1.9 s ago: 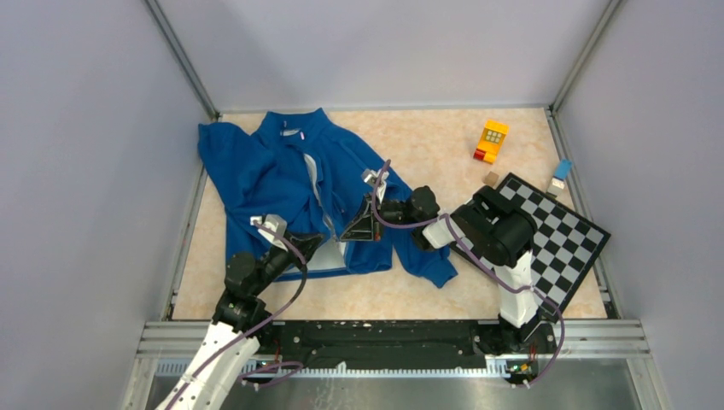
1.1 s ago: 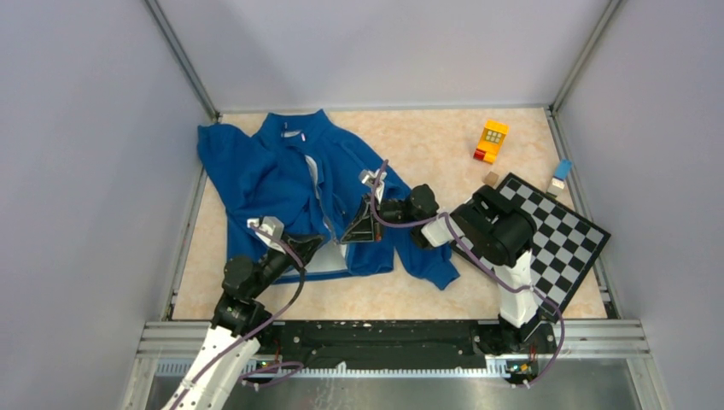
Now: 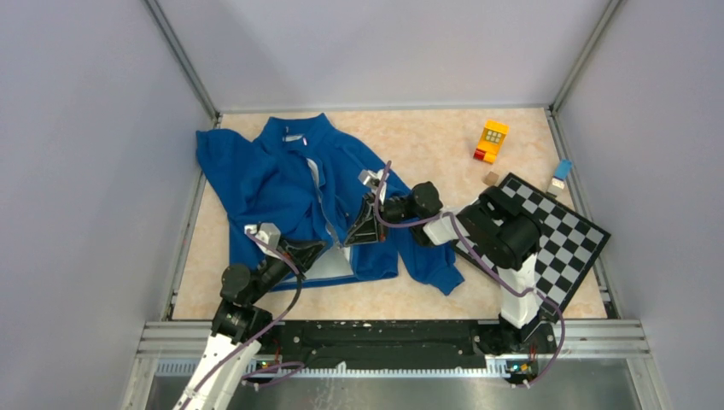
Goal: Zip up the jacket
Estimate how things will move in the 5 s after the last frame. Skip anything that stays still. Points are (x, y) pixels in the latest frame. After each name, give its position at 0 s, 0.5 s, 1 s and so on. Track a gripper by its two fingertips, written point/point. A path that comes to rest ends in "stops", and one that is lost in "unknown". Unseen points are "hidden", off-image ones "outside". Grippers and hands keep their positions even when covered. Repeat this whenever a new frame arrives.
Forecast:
robot's right gripper: (342, 243)/(342, 243) (341, 244)/(341, 244) (341, 244)/(341, 244) (340, 243)/(340, 243) (339, 240)/(339, 240) (338, 238)/(338, 238) (338, 238)/(337, 238) (338, 238)/(338, 238) (339, 234)/(339, 234) (335, 232)/(335, 232) (332, 230)/(332, 230)

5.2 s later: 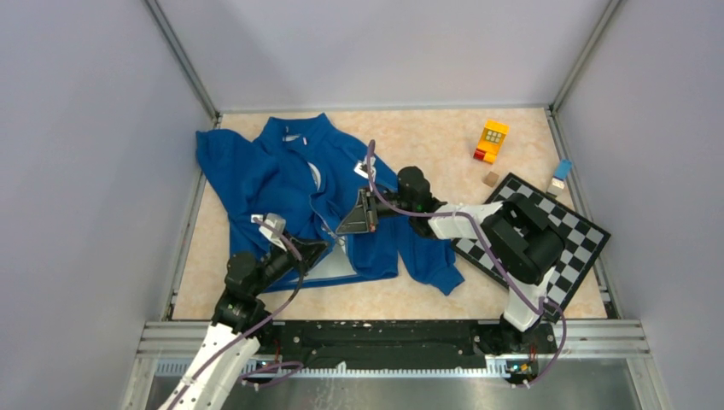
robot's left gripper: (330, 242)/(330, 242) (329, 238)/(332, 239) (327, 236)/(332, 237) (327, 237)/(332, 238) (311, 232)/(326, 231) (316, 235)/(328, 229) (326, 234)/(330, 232) (321, 235)/(331, 233) (326, 237)/(339, 238) (334, 237)/(337, 238) (333, 236)/(336, 237)

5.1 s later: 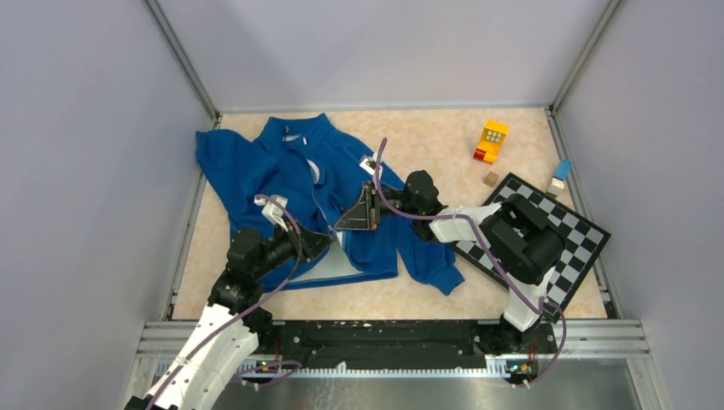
robot's left gripper: (332, 236)/(334, 237) (330, 237)/(331, 237) (328, 238)/(330, 239) (328, 237)/(328, 237) (326, 235)/(326, 235) (325, 234)/(328, 234) (314, 226)/(325, 229) (315, 228)/(329, 226) (319, 235)/(324, 233) (324, 236)/(333, 234) (330, 236)/(336, 234)

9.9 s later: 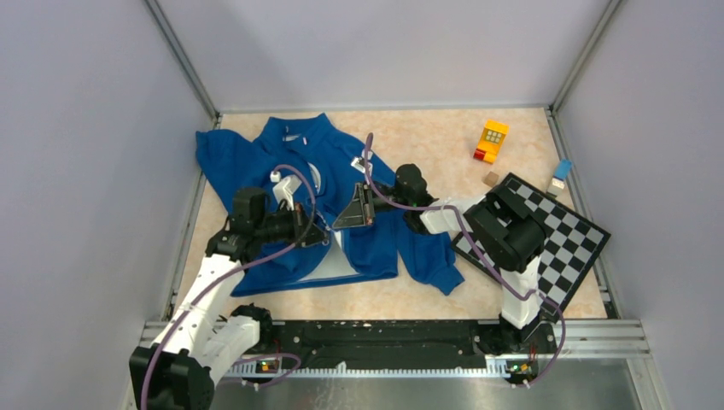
robot's left gripper: (328, 236)/(328, 236) (332, 235)/(332, 235) (334, 236)/(334, 236) (334, 237)/(334, 237) (334, 238)/(334, 238) (333, 238)/(333, 238) (333, 237)/(333, 237) (333, 237)/(333, 237) (325, 233)/(325, 233) (309, 219)/(309, 219) (294, 183)/(294, 183)
robot's right gripper: (331, 226)/(331, 226) (336, 225)/(337, 224) (350, 216)/(360, 211) (336, 242)/(338, 240) (335, 240)/(337, 239) (336, 249)/(337, 248) (329, 248)/(331, 247) (327, 249)/(330, 247) (338, 250)/(338, 250) (345, 259)/(345, 259) (338, 277)/(338, 277)

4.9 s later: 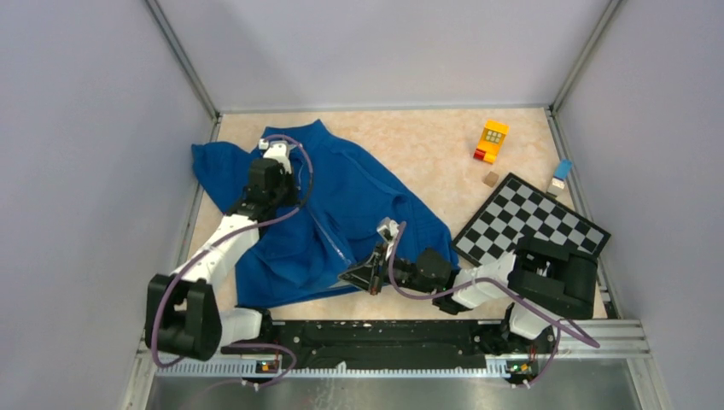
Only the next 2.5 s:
robot's left gripper: (296, 190)/(296, 190) (286, 148)/(286, 148) (278, 116)/(278, 116) (266, 113)/(280, 116) (279, 104)/(306, 107) (294, 129)/(314, 151)
robot's right gripper: (337, 275)/(337, 275) (342, 278)/(342, 278) (339, 266)/(339, 266) (303, 260)/(303, 260) (316, 270)/(328, 252) (369, 201)/(396, 177)

